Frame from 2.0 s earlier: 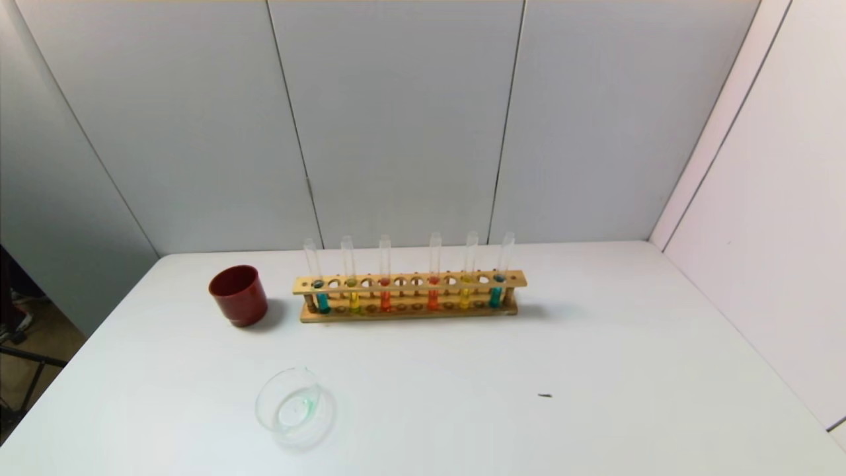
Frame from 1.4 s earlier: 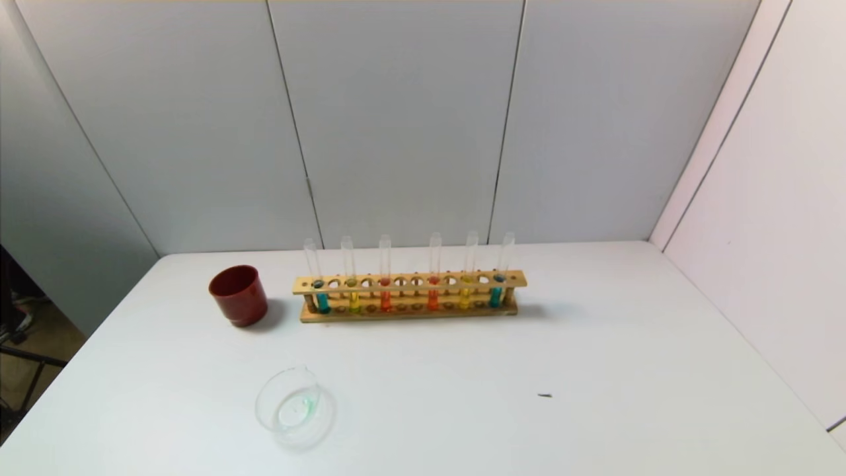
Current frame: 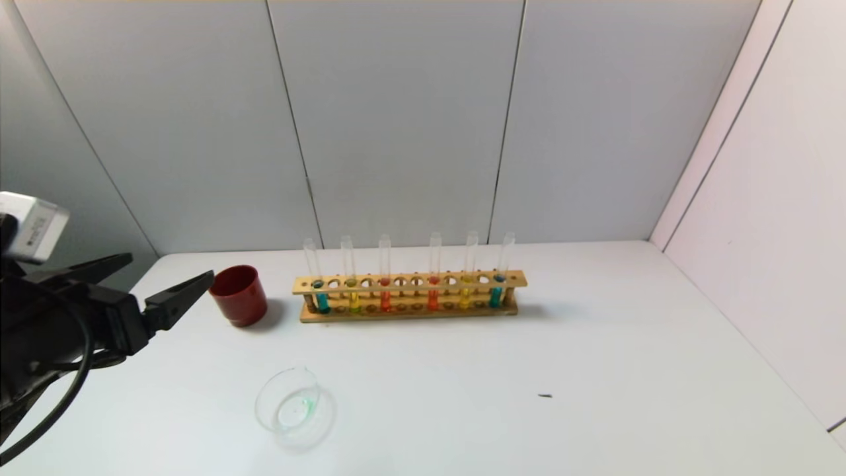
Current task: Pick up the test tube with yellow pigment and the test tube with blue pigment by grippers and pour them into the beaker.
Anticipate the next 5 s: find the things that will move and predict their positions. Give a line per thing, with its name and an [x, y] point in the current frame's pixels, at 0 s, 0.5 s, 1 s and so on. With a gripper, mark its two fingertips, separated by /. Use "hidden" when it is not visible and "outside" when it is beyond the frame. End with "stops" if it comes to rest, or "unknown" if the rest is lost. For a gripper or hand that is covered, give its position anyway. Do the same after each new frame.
test tube with blue liquid: [317, 276] [317, 276] [317, 276] [317, 276] [317, 276] [317, 276] [315, 276] [314, 276] [313, 274] [311, 268] [308, 256]
robot's left gripper: [141, 261]/[213, 275] [219, 248]/[278, 261] [254, 258]/[308, 268] [278, 264]/[329, 274] [286, 258]/[336, 268] [288, 251]/[336, 260] [305, 254]/[321, 256] [308, 253]/[317, 255] [312, 254]/[320, 256] [313, 250]/[321, 252] [312, 235]/[320, 237]

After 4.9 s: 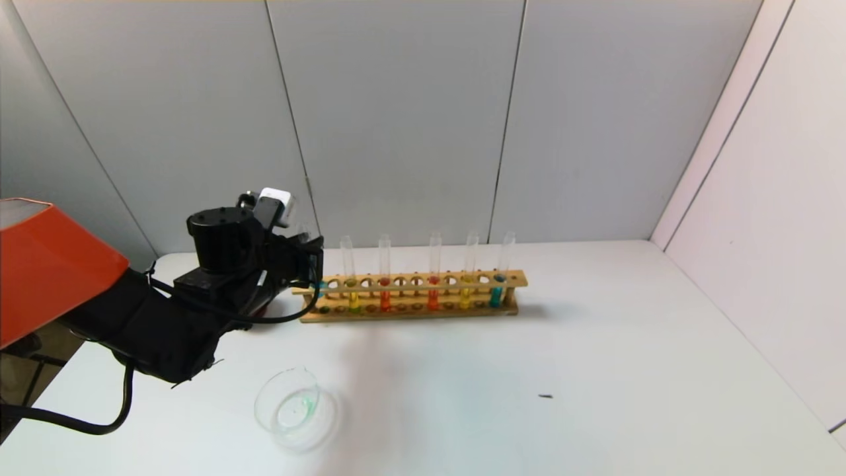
test tube with blue liquid: [309, 259] [302, 240] [284, 230] [224, 280] [177, 324] [163, 359] [164, 395] [180, 423] [192, 434] [201, 434] [205, 427]
robot's left gripper: [312, 238]/[320, 240] [305, 216]/[314, 218] [284, 206]/[294, 208] [229, 250]/[241, 254] [178, 293]/[189, 300] [174, 332]/[184, 340] [200, 365]/[208, 375] [213, 393]/[219, 404] [231, 412]/[236, 424] [238, 412]/[242, 424] [241, 405]/[244, 416]

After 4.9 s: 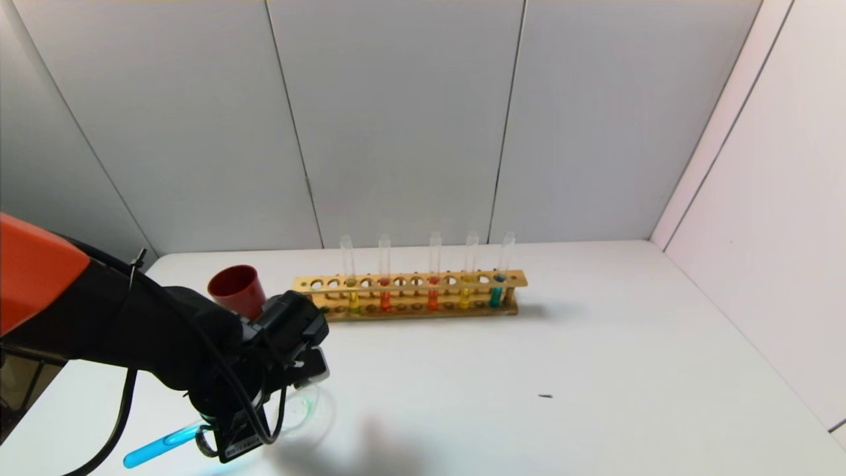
test tube with blue liquid: [205, 427] [207, 424] [208, 421] [205, 419] [206, 415] [208, 407] [210, 401] [216, 400] [219, 398] [202, 386] [209, 334]
robot's left gripper: [240, 405]/[243, 417] [242, 403]/[245, 415] [243, 402]/[245, 414] [240, 402]/[242, 414] [245, 400]/[246, 412] [236, 395]/[237, 408] [242, 392]/[242, 405] [248, 396]/[247, 408] [248, 398]/[247, 410] [239, 376]/[240, 388] [228, 297]/[235, 306]

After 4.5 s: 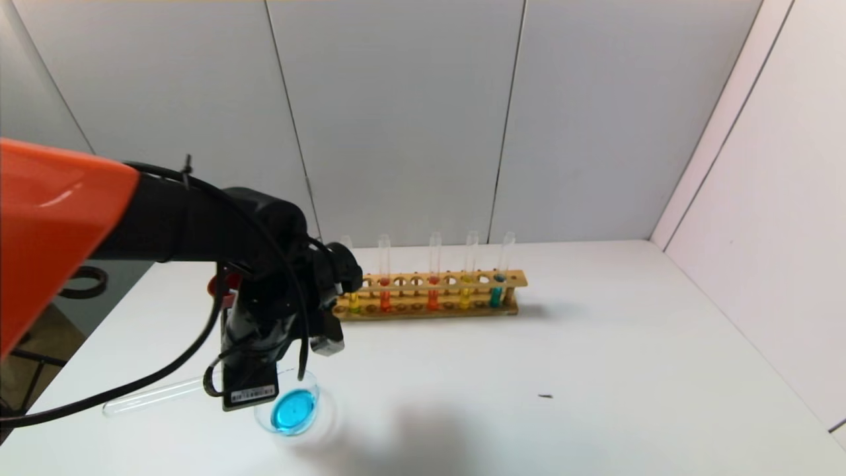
test tube with blue liquid: [201, 385] [210, 330] [219, 276] [228, 229] [226, 223] [225, 237] [228, 256] [234, 267] [242, 273] stops
robot's left gripper: [238, 373]/[239, 385] [227, 294]/[233, 303] [228, 236]/[236, 242] [246, 199]/[255, 203] [233, 201]/[241, 204] [235, 216]/[243, 219] [237, 238]/[245, 240] [235, 246]/[249, 250] [216, 236]/[261, 249] [215, 234]/[271, 244] [239, 244]/[306, 255]

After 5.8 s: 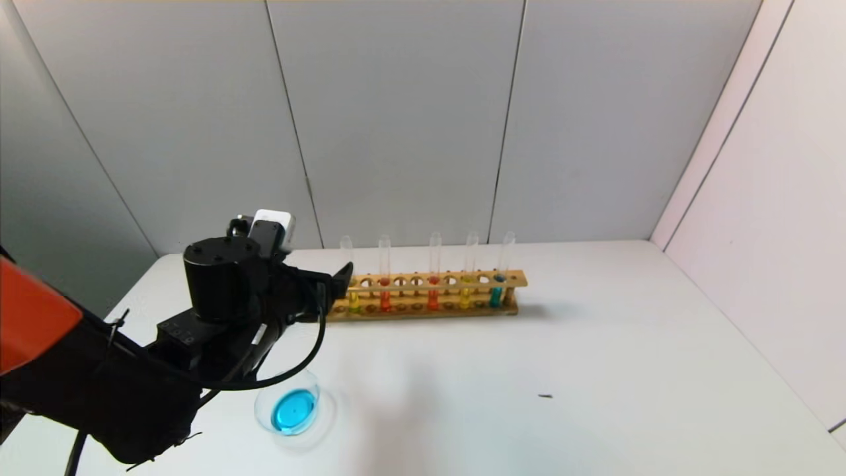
test tube with yellow liquid: [350, 274] [350, 274] [351, 274] [351, 274] [352, 274] [350, 268] [349, 261] [345, 252] [332, 230] [319, 209] [277, 215]
robot's left gripper: [288, 259]/[349, 268] [311, 256]/[367, 263] [321, 255]/[375, 261] [329, 250]/[380, 255] [343, 252]/[369, 255] [352, 251]/[360, 252] [351, 250]/[360, 251] [351, 235]/[360, 236] [348, 216]/[357, 217] [335, 175]/[345, 176] [270, 160]/[281, 162]

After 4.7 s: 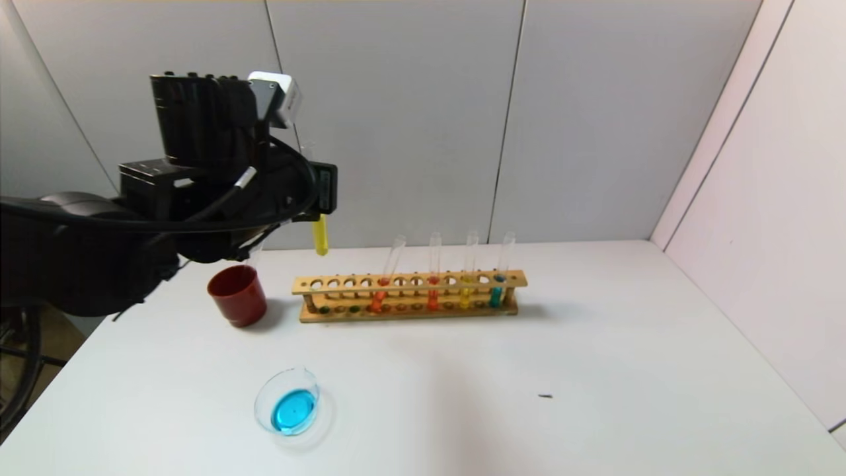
test tube with yellow liquid: [313, 198] [245, 230] [198, 278] [190, 342] [197, 384] [218, 408] [220, 426] [209, 424] [204, 422] [200, 420] [197, 419]
robot's left gripper: [314, 169]/[325, 170] [241, 173]/[253, 175] [205, 246]/[216, 251] [216, 314]/[224, 321] [231, 357]/[238, 367] [250, 382]/[256, 392] [261, 406]/[264, 416] [251, 405]/[253, 416] [251, 395]/[253, 406] [243, 403]/[244, 415] [240, 404]/[241, 416]

